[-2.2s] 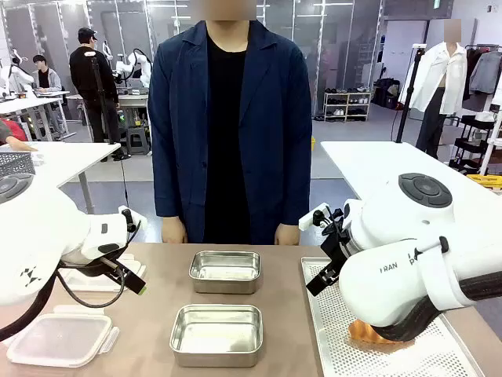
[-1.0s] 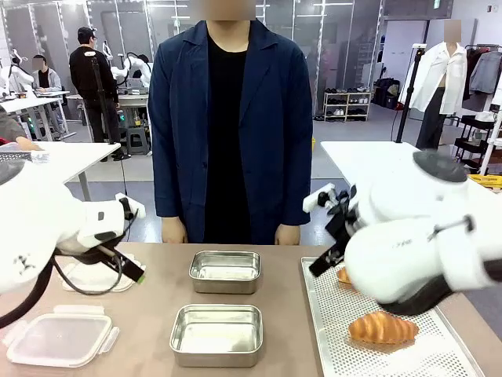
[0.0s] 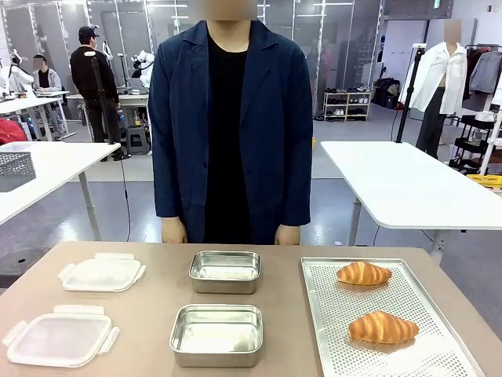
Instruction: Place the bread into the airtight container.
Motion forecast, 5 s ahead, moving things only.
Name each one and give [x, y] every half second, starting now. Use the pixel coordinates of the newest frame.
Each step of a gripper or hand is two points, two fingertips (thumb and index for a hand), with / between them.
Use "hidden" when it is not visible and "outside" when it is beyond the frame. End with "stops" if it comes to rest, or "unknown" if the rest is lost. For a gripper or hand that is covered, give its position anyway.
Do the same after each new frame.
large croissant: [383, 328] [383, 328] [383, 328] [383, 328] [383, 328] [383, 328] [383, 328] [383, 328] [382, 328] [381, 326] [375, 310]
robot's right gripper: outside outside outside [471, 167]/[488, 204] [405, 236]/[419, 270] [385, 271]/[393, 303] [382, 294]/[388, 325] [385, 302]/[390, 333] [384, 309]/[388, 339] [381, 319]/[383, 337] [378, 315]/[380, 328]

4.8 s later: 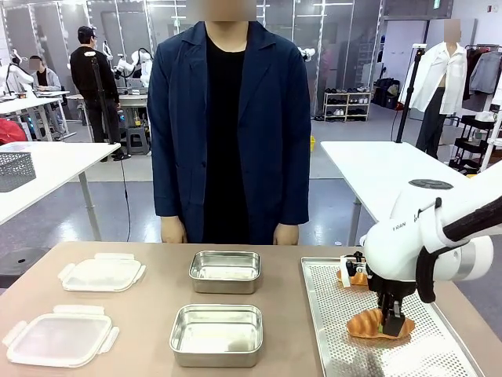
large croissant: [380, 324] [368, 290] [318, 273] [259, 285] [224, 301] [217, 320] [215, 325] [220, 335] stops
robot's right gripper: [381, 320]/[383, 335] [372, 290]/[373, 303] [322, 265]/[320, 278] [264, 282]/[259, 294] [230, 296]/[225, 309] [223, 313]/[216, 329] [222, 309]/[211, 334] [223, 295]/[210, 325] [224, 296]/[212, 326] [224, 296]/[211, 326] [231, 282]/[218, 310]

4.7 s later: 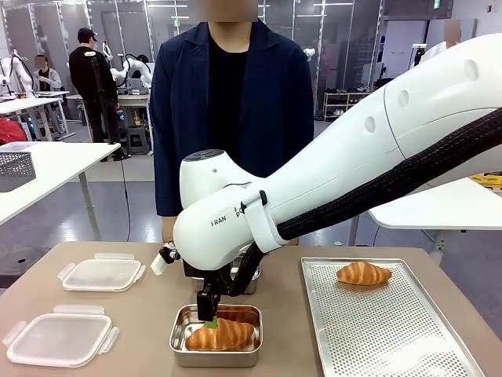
large clear plastic lid: [60, 338] [60, 338] [60, 338] [60, 338] [74, 323] [155, 312] [215, 315] [217, 327] stops
hand on the left: [186, 243]/[180, 250] [190, 242]/[183, 249] [195, 240]/[187, 247] [87, 264]/[80, 273] [44, 305]/[32, 313] [113, 309]/[104, 318] [169, 313]/[162, 322] [171, 323]/[163, 329] [170, 324]/[162, 331] [170, 325]/[160, 333] [173, 328]/[161, 341]
hand on the right: [275, 244]/[282, 251] [269, 242]/[275, 249] [263, 240]/[267, 247] [155, 250]/[151, 271] [127, 298]/[118, 313] [202, 306]/[204, 315] [260, 315]/[270, 323] [260, 330]/[267, 340] [258, 333]/[263, 348] [256, 337]/[259, 357] [255, 338]/[260, 363]
robot's right gripper: [224, 296]/[211, 326] [252, 255]/[238, 281] [353, 205]/[337, 227] [459, 181]/[436, 198] [415, 228]/[409, 256] [404, 236]/[399, 263] [392, 223]/[393, 248] outside outside outside outside

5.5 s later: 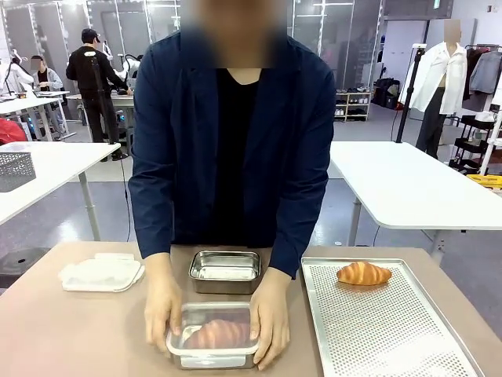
hand on the left: [177, 333]/[166, 352] [197, 317]/[174, 360] [217, 300]/[182, 368] [197, 301]/[165, 361] [173, 298]/[149, 340] [172, 262]/[160, 282] [181, 240]/[176, 247] [204, 238]/[200, 245] [228, 236]/[223, 244] [234, 235]/[229, 243] [213, 233]/[208, 240]
hand on the right: [253, 338]/[256, 362] [239, 316]/[250, 364] [225, 294]/[244, 365] [242, 301]/[262, 360] [264, 301]/[281, 339] [277, 241]/[284, 260] [287, 211]/[289, 217] [293, 223]/[296, 229] [299, 235]/[304, 240] [307, 241]/[313, 247] [297, 241]/[302, 247]
robot's right gripper: outside outside outside outside outside outside outside outside [486, 212]/[488, 246] [416, 234]/[422, 267] [400, 248]/[409, 281]

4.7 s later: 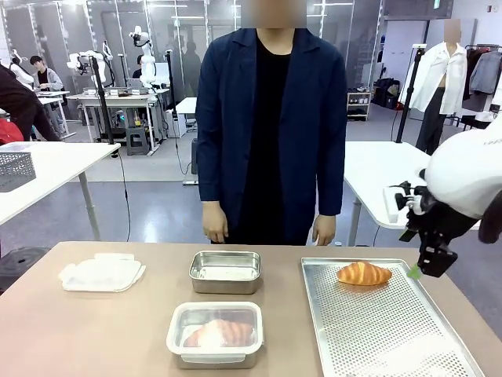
small croissant: [364, 273] [364, 273] [364, 273] [364, 273] [364, 273] [364, 273] [364, 273] [364, 273] [364, 275] [364, 274] [356, 263]
hand on the left: [227, 236]/[222, 243] [203, 231]/[198, 238] [198, 234]/[194, 242] stops
hand on the right: [313, 240]/[318, 247] [286, 241]/[292, 247] [278, 239]/[281, 246] stops
robot's right gripper: [404, 242]/[412, 275] [402, 246]/[410, 278] [402, 245]/[411, 278] [382, 250]/[392, 281] [375, 247]/[385, 274] [371, 254]/[379, 277] [366, 255]/[373, 277] [360, 262]/[366, 284] [360, 268]/[364, 285] [360, 272]/[361, 280] [357, 258]/[358, 265]

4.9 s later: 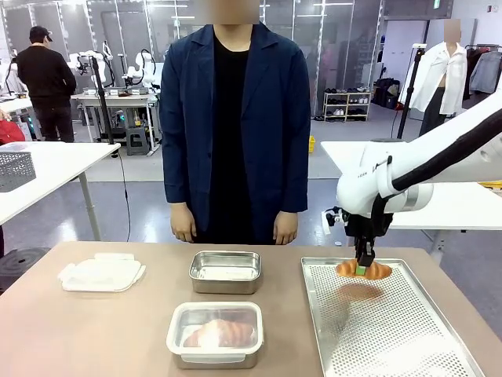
small croissant: [363, 269] [327, 235] [275, 228] [236, 240] [228, 253] [227, 265] [224, 273] stops
hand on the left: [195, 235]/[191, 243] [195, 235]/[191, 243] [194, 236]/[189, 243] [192, 236]/[188, 243] [192, 235]/[188, 243] [191, 235]/[187, 243] [191, 236]/[187, 243] [191, 236]/[187, 243] [190, 236]/[186, 242] [189, 236]/[185, 243] [171, 236]/[169, 242]
hand on the right: [274, 238]/[277, 246] [274, 238]/[277, 246] [273, 238]/[276, 246] [272, 238]/[275, 246] [271, 239]/[274, 246] [270, 239]/[273, 246] [269, 240]/[273, 247] [269, 240]/[273, 247] [269, 239]/[273, 246] [268, 238]/[271, 245] [242, 235]/[243, 243]
robot's right gripper: [358, 265]/[360, 272] [334, 221]/[334, 229] [267, 224]/[266, 232] [230, 237]/[228, 244] [225, 251]/[222, 260] [227, 249]/[222, 264] [227, 241]/[220, 261] [227, 242]/[220, 262] [227, 242]/[220, 262] [232, 229]/[223, 247] [293, 185]/[277, 196]

